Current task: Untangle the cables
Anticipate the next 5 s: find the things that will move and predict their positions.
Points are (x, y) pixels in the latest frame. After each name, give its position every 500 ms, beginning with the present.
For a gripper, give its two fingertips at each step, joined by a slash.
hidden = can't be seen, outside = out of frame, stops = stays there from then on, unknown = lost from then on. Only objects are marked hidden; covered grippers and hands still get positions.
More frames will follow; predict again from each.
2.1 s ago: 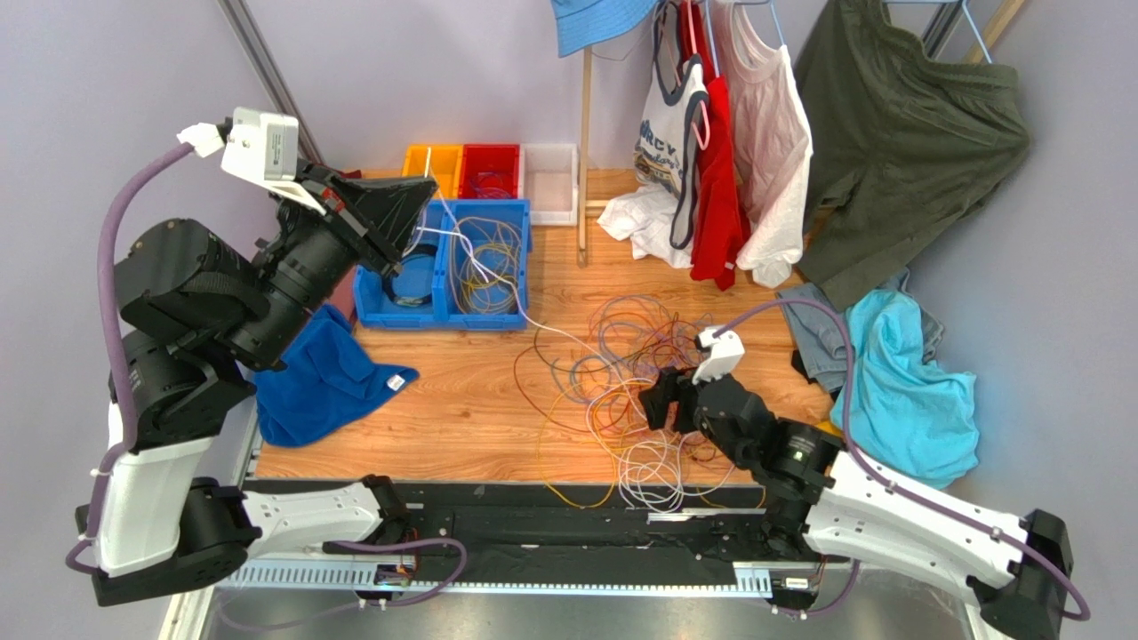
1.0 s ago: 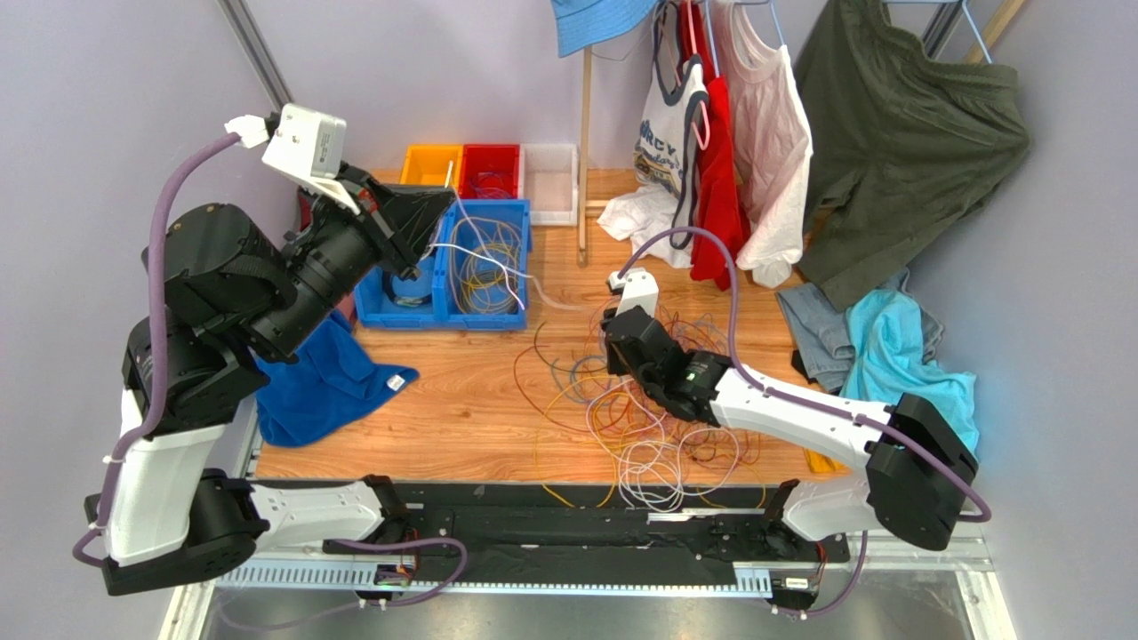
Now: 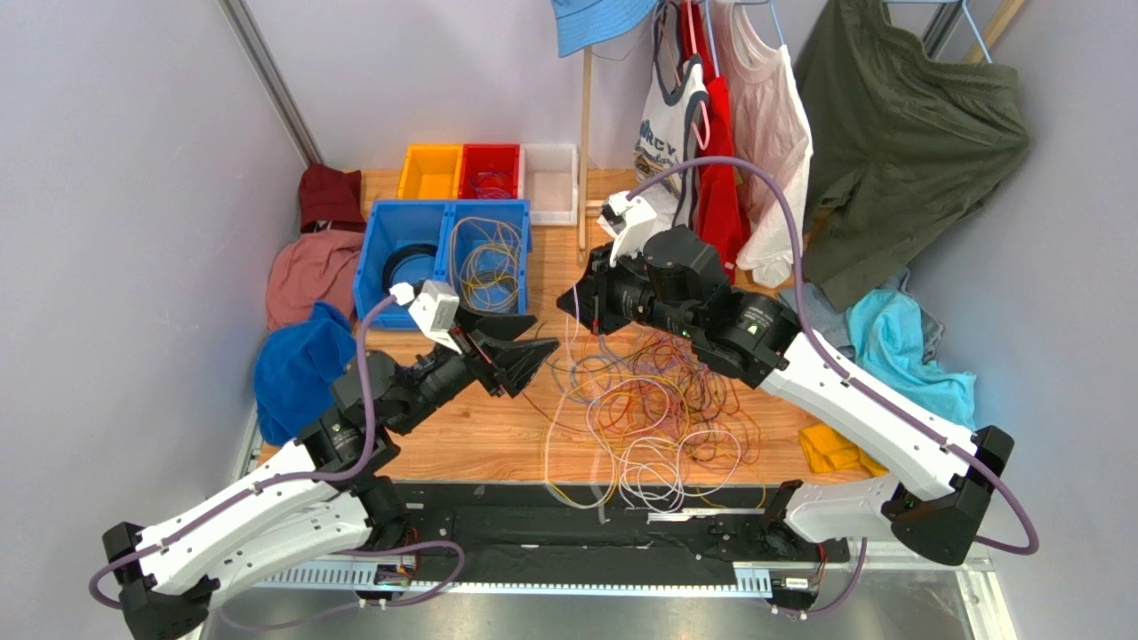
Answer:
white cable: (585, 423) (580, 420) (573, 415) (571, 409) (448, 298) (419, 197) (409, 185) (378, 191) (341, 205) (351, 231) (359, 222)
robot's left gripper: (536, 318)/(558, 339) (551, 344)/(573, 374) (572, 354)/(590, 376) (574, 356)/(574, 356) (434, 208)/(434, 208) (380, 112)/(380, 112) (357, 87)/(357, 87) (316, 48)/(316, 48) (241, 37)/(241, 37) (245, 26)/(245, 26) (295, 42)/(295, 42)
robot's right gripper: (560, 299)/(560, 299) (560, 299)/(560, 299) (558, 305)/(558, 305) (572, 328)/(600, 314) (632, 371)/(666, 361) (637, 382)/(669, 372) (626, 385)/(658, 374) (617, 389)/(648, 377) stops

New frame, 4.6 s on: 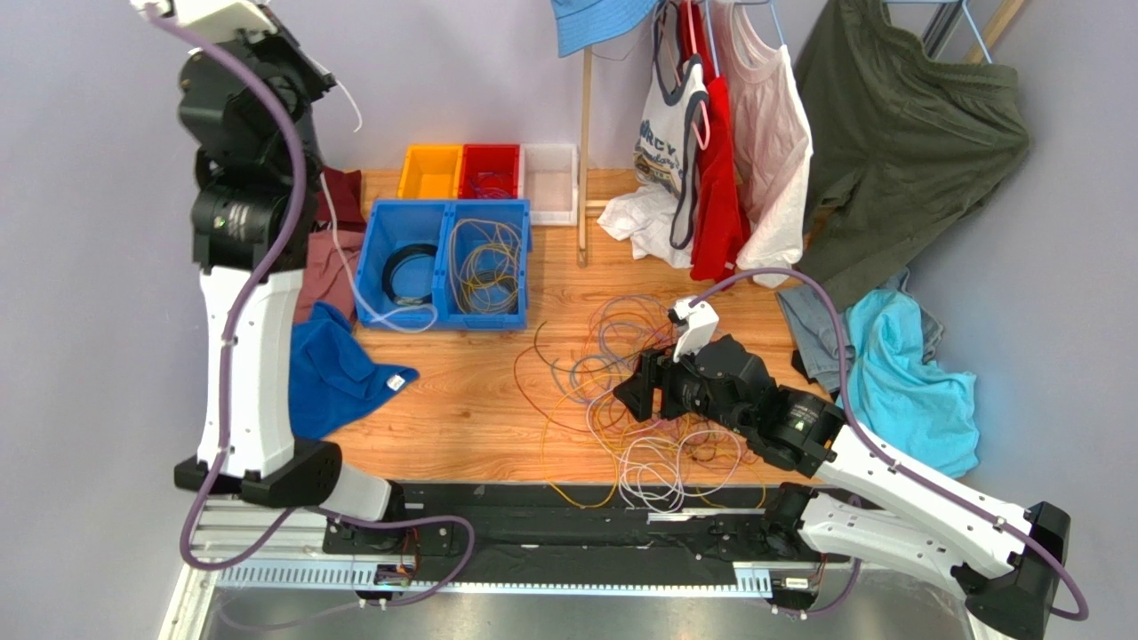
white cable: (361, 240) (358, 215) (363, 199) (368, 196) (379, 183) (402, 199) (414, 244) (411, 267) stops
robot's left gripper: (278, 30)/(278, 30) (285, 48)/(285, 48) (304, 87)/(304, 87) (319, 90)/(319, 90) (315, 43)/(315, 43) (384, 161)/(384, 161) (403, 228)/(403, 228) (388, 257)/(391, 255) (370, 248)/(402, 229) (549, 325)/(575, 327) (625, 414)/(648, 428)
robot's right gripper: (616, 390)/(646, 379) (614, 392)/(644, 381) (612, 398)/(642, 386) (614, 401)/(643, 390) (610, 402)/(639, 392) (610, 409)/(638, 400) (613, 415)/(640, 408) (618, 416)/(644, 408) (619, 418)/(645, 410) (650, 393)/(679, 389) (670, 420)/(696, 420)

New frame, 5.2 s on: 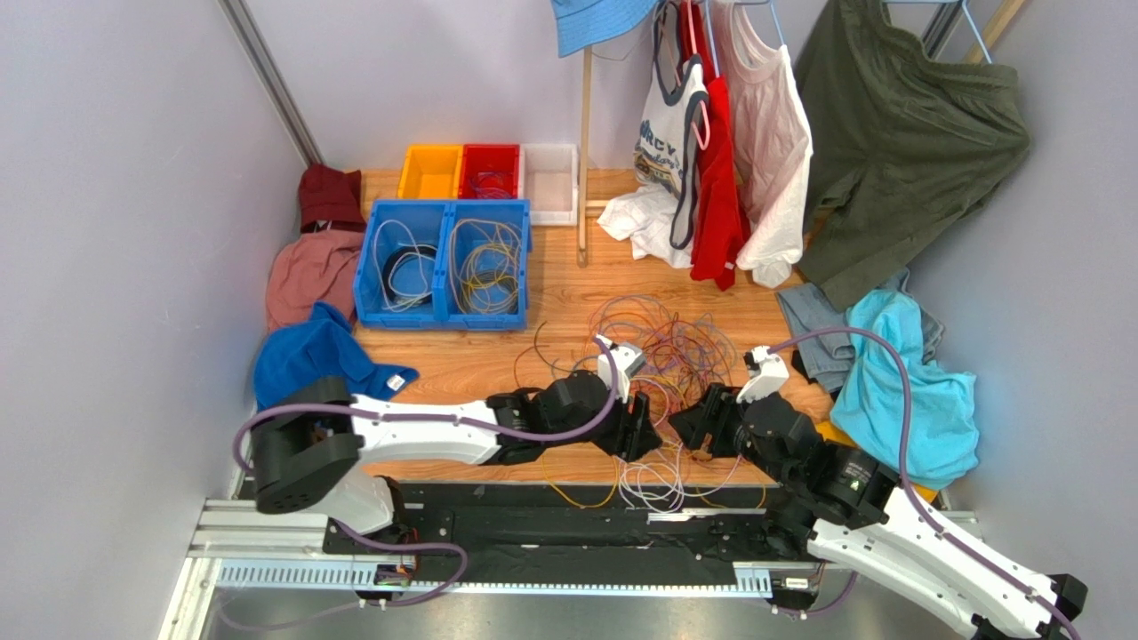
white cable: (662, 444) (658, 441) (595, 312) (566, 291) (562, 279) (569, 284) (569, 284) (572, 294) (587, 307) (603, 316) (589, 329)
robot's left gripper: (639, 426)/(660, 440) (642, 439)/(642, 439) (531, 182)/(531, 182) (488, 112)/(488, 112) (499, 108)/(499, 108) (505, 112)/(505, 112) (506, 114)/(506, 114) (508, 131)/(508, 131) (520, 294)/(529, 298) (478, 333)/(525, 346) (537, 340)/(570, 373)
robot's right gripper: (671, 419)/(697, 419) (673, 422)/(698, 422) (670, 419)/(695, 419) (662, 412)/(687, 410) (620, 401)/(641, 392) (640, 403)/(656, 388) (620, 417)/(637, 399) (614, 406)/(614, 406) (602, 223)/(602, 223) (602, 209)/(602, 209) (592, 222)/(592, 222)

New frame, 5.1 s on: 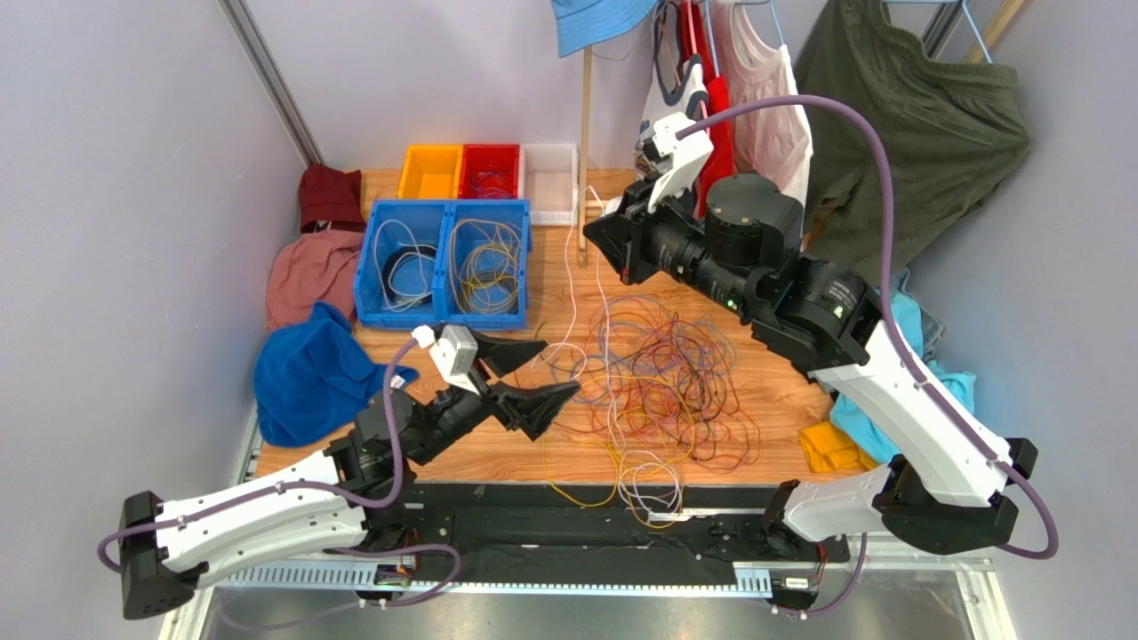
white cable: (587, 331) (590, 334) (589, 327) (583, 327) (567, 321) (509, 298) (479, 209) (445, 232) (397, 247) (398, 251) (364, 214)
yellow cable: (626, 457) (626, 457) (626, 457) (624, 450) (624, 450) (623, 457) (621, 474) stops
robot's left gripper: (547, 343)/(578, 380) (566, 342)/(601, 379) (567, 313)/(612, 341) (577, 322)/(577, 322) (557, 324)/(557, 324) (492, 267)/(492, 267) (487, 165)/(487, 165) (427, 190)/(427, 190) (381, 187)/(381, 187) (381, 219)/(381, 219) (333, 183)/(333, 183)
robot's right gripper: (589, 225)/(589, 225) (579, 243)/(579, 243) (583, 250)/(583, 250) (595, 261)/(595, 261) (604, 272)/(637, 263) (631, 287)/(672, 280) (607, 401)/(641, 387) (607, 408)/(636, 395) stops

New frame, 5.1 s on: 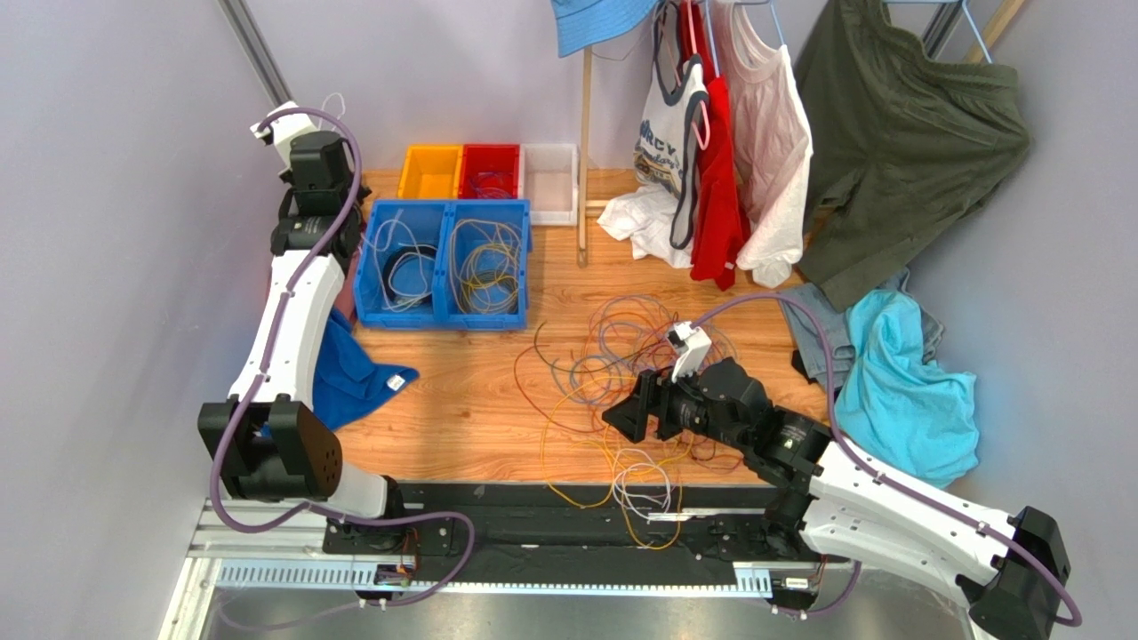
white cable: (361, 210) (380, 237) (397, 262) (406, 260) (407, 260) (408, 267) (414, 287) stops
robot's left gripper: (333, 184)/(333, 184) (357, 213)/(357, 213) (381, 237)/(381, 237) (408, 233)/(408, 233) (414, 231)/(414, 231) (390, 247)/(410, 237) (364, 232)/(409, 210) (385, 251)/(427, 232) (438, 276)/(472, 264) (439, 271)/(454, 266) (436, 264)/(449, 260)

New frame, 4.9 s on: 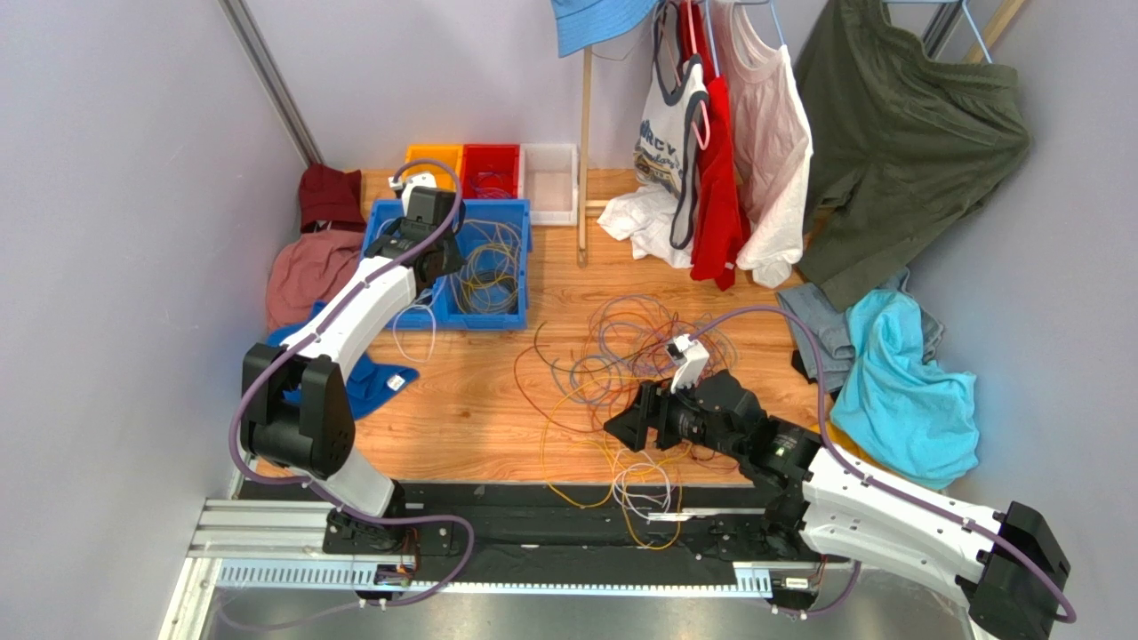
white cable: (414, 295) (414, 295) (413, 294) (413, 297) (413, 299) (413, 296) (413, 295) (413, 289) (409, 275) stops
robot's left gripper: (439, 262)/(447, 260) (440, 268)/(448, 266) (431, 263)/(431, 263) (401, 229)/(402, 229) (370, 242)/(415, 221) (405, 332)/(451, 315) (415, 341)/(439, 331) (417, 328)/(417, 328) (382, 210)/(382, 210) (394, 232)/(395, 232) (378, 212)/(421, 193)

